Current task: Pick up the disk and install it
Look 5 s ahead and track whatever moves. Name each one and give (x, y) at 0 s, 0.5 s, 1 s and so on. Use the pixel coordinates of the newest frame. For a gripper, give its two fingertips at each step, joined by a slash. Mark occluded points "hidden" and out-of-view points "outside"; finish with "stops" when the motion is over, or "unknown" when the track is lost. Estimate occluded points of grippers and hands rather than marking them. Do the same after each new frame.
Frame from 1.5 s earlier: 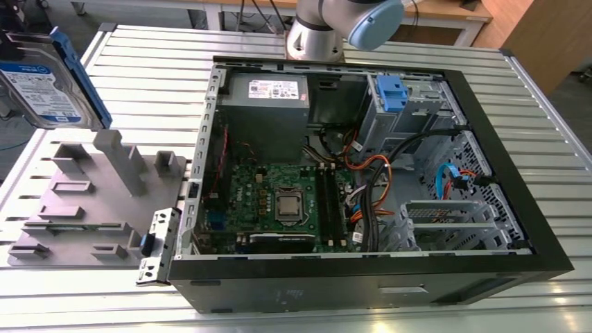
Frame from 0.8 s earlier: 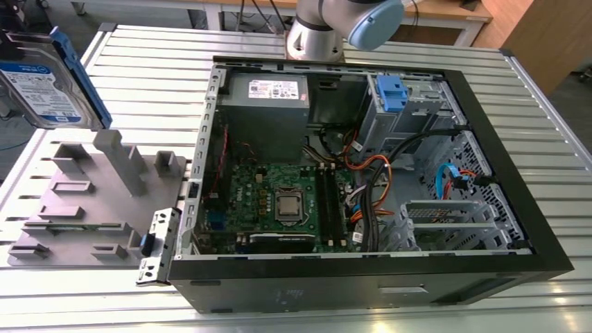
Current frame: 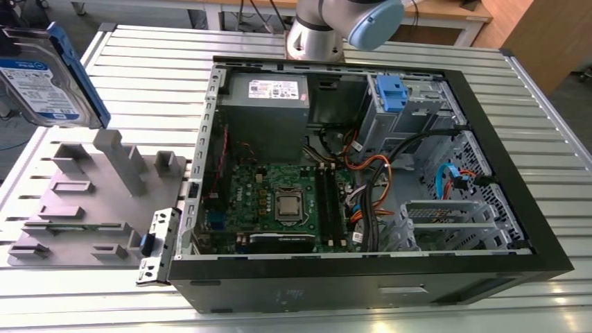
hard disk in blue caddy: (43, 77) (39, 71) (35, 65) (32, 60) (28, 54) (24, 47) (20, 41) (16, 35) (13, 31) stops
robot gripper: (7, 55)/(16, 48) (5, 47)/(12, 42) (3, 40)/(9, 35) (1, 33)/(6, 29) outside outside outside outside outside outside outside

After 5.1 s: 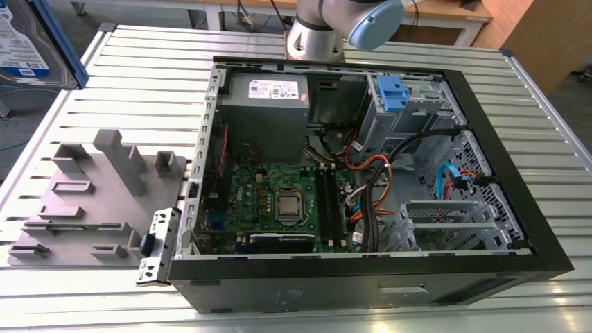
hard disk in blue caddy: (12, 29) (15, 29) (19, 29) (22, 29) (26, 30) (29, 30) (33, 30) (37, 31) (42, 31) (48, 31) (54, 32)

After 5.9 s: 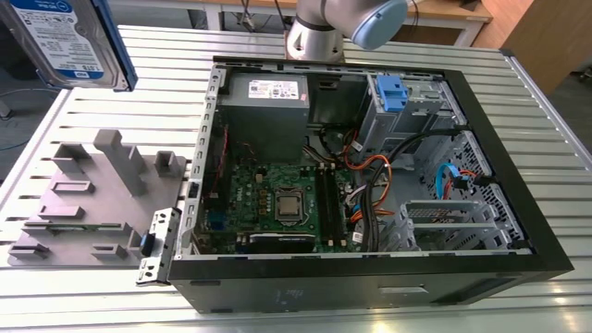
hard disk in blue caddy: (66, 32) (74, 33) (82, 33) (90, 34) (98, 34) (112, 35) (126, 36) (142, 36) (157, 37) (172, 38) (187, 39)
robot gripper: outside outside outside outside outside outside outside outside (144, 0)/(150, 0) (158, 1)/(163, 0) (175, 2)/(180, 0)

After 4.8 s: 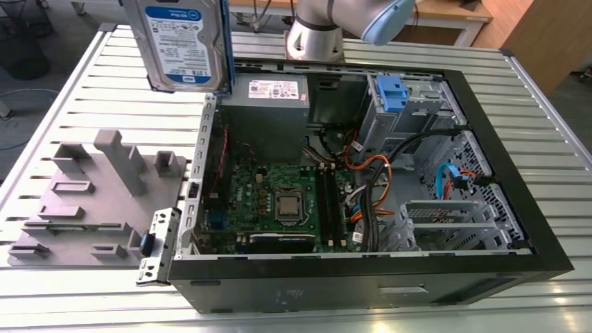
hard disk in blue caddy: (181, 38) (197, 39) (213, 40) (228, 40) (243, 41) (257, 41) (271, 42) (285, 43) (298, 43) (311, 44) (323, 45)
robot gripper: (168, 2)/(173, 0) (186, 3)/(190, 0) (205, 5)/(208, 1) (222, 6)/(224, 2) (239, 7)/(240, 3) (255, 8)/(256, 4) (271, 9)/(272, 5) (287, 9)/(287, 6) (302, 11)/(301, 7) (317, 12)/(315, 8) (331, 13)/(329, 9)

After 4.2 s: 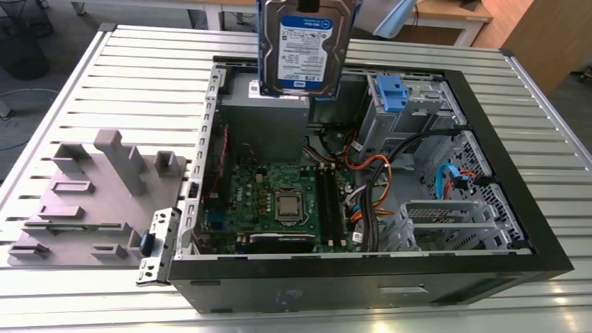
hard disk in blue caddy: (303, 43) (316, 44) (328, 45) (339, 46) (346, 46) (349, 47) (350, 48) (351, 50) (351, 52) (352, 54) (353, 57)
robot gripper: (308, 11)/(307, 7) (322, 12)/(321, 8) (337, 14)/(334, 9) (349, 15)/(346, 10) (358, 16)/(354, 11) (361, 17)/(357, 12) (362, 18)/(358, 13) (363, 20)/(359, 15) (363, 22)/(359, 17) (364, 24)/(360, 19) (365, 29)/(362, 23)

